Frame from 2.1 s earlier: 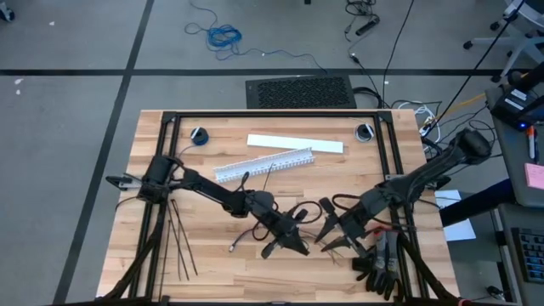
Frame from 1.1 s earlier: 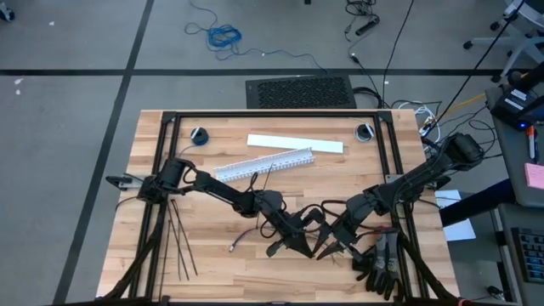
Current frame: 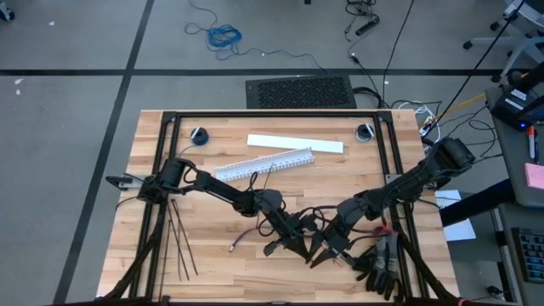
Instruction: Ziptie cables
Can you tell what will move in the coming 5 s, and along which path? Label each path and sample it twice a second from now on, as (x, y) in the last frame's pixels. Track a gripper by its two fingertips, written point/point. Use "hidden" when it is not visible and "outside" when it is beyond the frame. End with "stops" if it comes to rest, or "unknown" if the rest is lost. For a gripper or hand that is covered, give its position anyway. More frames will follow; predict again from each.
black zip tie: (307, 257) (306, 258) (308, 253) (303, 232) (299, 218) (287, 202) (289, 197) (292, 201) (296, 208) (300, 202) (294, 202)
robot's left gripper: (308, 257)/(308, 257) (308, 259)/(308, 259) (308, 252)/(308, 252) (300, 224)/(300, 225) (292, 205)/(292, 206) (280, 179)/(281, 180) (288, 158)/(289, 159) (295, 172)/(295, 173) (270, 159)/(270, 160) (249, 153)/(249, 153) (256, 177)/(256, 178)
robot's right gripper: (311, 269)/(307, 266) (309, 267)/(308, 267) (305, 252)/(305, 252) (307, 223)/(307, 223) (297, 197)/(297, 197) (287, 174)/(287, 174) (289, 164)/(289, 164) (292, 187)/(292, 187) (305, 192)/(305, 192) (301, 173)/(301, 173) (293, 166)/(293, 166)

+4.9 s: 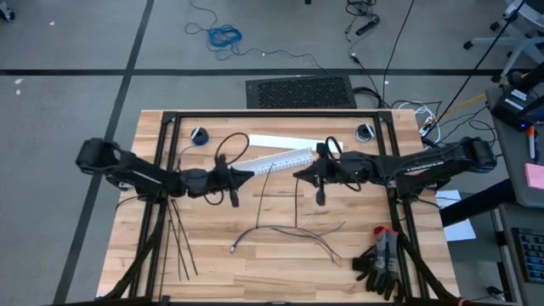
black zip tie: (296, 202) (286, 202) (281, 207) (277, 207) (278, 211) (278, 211) (282, 217) (285, 224) (284, 231) (285, 236) (287, 237)
robot's left gripper: (254, 174)/(255, 175) (258, 179)/(258, 180) (258, 181)/(258, 182) (258, 188)/(259, 189) (255, 199)/(255, 201) (262, 200)/(264, 206) (271, 205)/(271, 205) (273, 199)/(273, 199) (267, 200)/(268, 203) (269, 197)/(270, 204) (235, 181)/(239, 189)
robot's right gripper: (293, 173)/(293, 173) (283, 177)/(283, 177) (279, 183)/(279, 182) (280, 184)/(280, 184) (283, 184)/(283, 184) (284, 186)/(284, 186) (284, 184)/(284, 184) (282, 199)/(282, 199) (282, 205)/(282, 205) stops

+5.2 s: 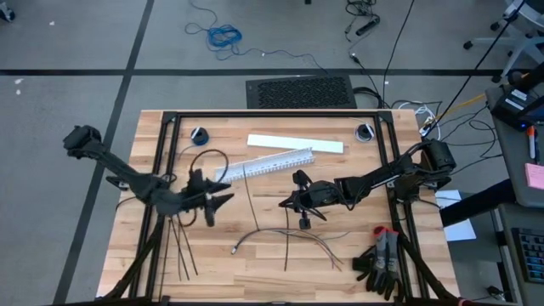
black zip tie: (287, 238) (288, 238) (288, 237) (289, 236) (288, 233) (287, 232) (287, 231) (291, 234) (293, 245) (295, 258) (292, 267)
multicolored wire bundle: (291, 239) (291, 239) (291, 239) (291, 239) (291, 239) (291, 239) (291, 239) (291, 239) (289, 243) (287, 251) (289, 259)
robot's left gripper: (233, 187)/(236, 195) (262, 198)/(265, 207) (274, 202)/(277, 211) (285, 198)/(287, 207) (286, 203)/(286, 203) (286, 202)/(286, 202) (282, 199)/(282, 199) (289, 204)/(289, 204) (290, 212)/(290, 212) (288, 229)/(288, 229) (292, 243)/(292, 243)
robot's right gripper: (278, 204)/(278, 204) (277, 204)/(277, 204) (276, 203)/(276, 203) (276, 204)/(276, 204) (276, 203)/(276, 203) (284, 197)/(284, 191) (304, 235)/(302, 226) (306, 240)/(303, 232) (305, 243)/(303, 234) (308, 270)/(306, 261) (306, 296)/(304, 286)

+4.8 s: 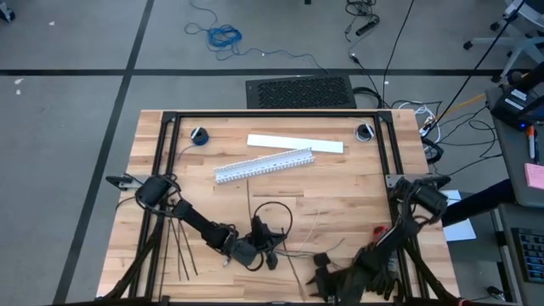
black zip tie: (292, 264) (293, 270) (294, 273) (293, 272) (293, 272) (292, 273) (290, 270) (287, 262) (285, 257) stops
robot's left gripper: (288, 237)/(288, 237) (293, 245)/(293, 245) (293, 247)/(293, 247) (293, 247)/(293, 247) (293, 246)/(293, 246) (293, 246)/(293, 246) (292, 247)/(292, 247) (287, 248)/(287, 248) (289, 246)/(289, 246) (288, 243)/(288, 243) (284, 245)/(284, 245)
robot's right gripper: (308, 294)/(306, 285) (309, 304)/(306, 294) outside/(305, 299) outside/(300, 303) outside/(294, 303) outside/(291, 304) (286, 300)/(286, 300) (287, 278)/(287, 278) (283, 268)/(283, 268) stops

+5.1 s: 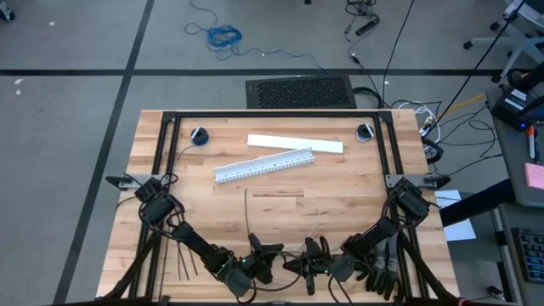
robot's right gripper: (283, 265)/(283, 265) (282, 265)/(282, 265) (282, 266)/(282, 266) (281, 264)/(281, 264) (281, 263)/(281, 263) (279, 261)/(279, 261) (277, 254)/(277, 254) (281, 245)/(281, 245) (284, 266)/(284, 264) (285, 269)/(285, 263) (282, 259)/(282, 259)

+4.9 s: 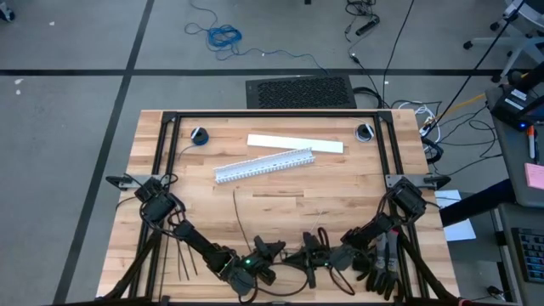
black zip tie: (283, 254) (283, 254) (283, 255) (283, 255) (283, 255) (283, 255) (283, 255) (282, 259) (282, 269) (278, 275) (284, 269)
robot's left gripper: (286, 244)/(286, 244) (284, 247)/(284, 247) (285, 245)/(285, 245) (285, 245)/(285, 245) (286, 246)/(286, 246) (286, 245)/(286, 245) (286, 245)/(286, 245) (287, 247)/(287, 247) (287, 245)/(287, 245) (287, 240)/(287, 240) (287, 225)/(287, 225)
robot's right gripper: (282, 260)/(282, 260) (282, 252)/(282, 252) (285, 270)/(285, 267) (285, 267)/(285, 256) (288, 266)/(288, 255) (284, 261)/(284, 253) (284, 257)/(284, 257) (283, 252)/(283, 252) (288, 262)/(288, 262) (306, 288)/(305, 278) (305, 285)/(304, 275)

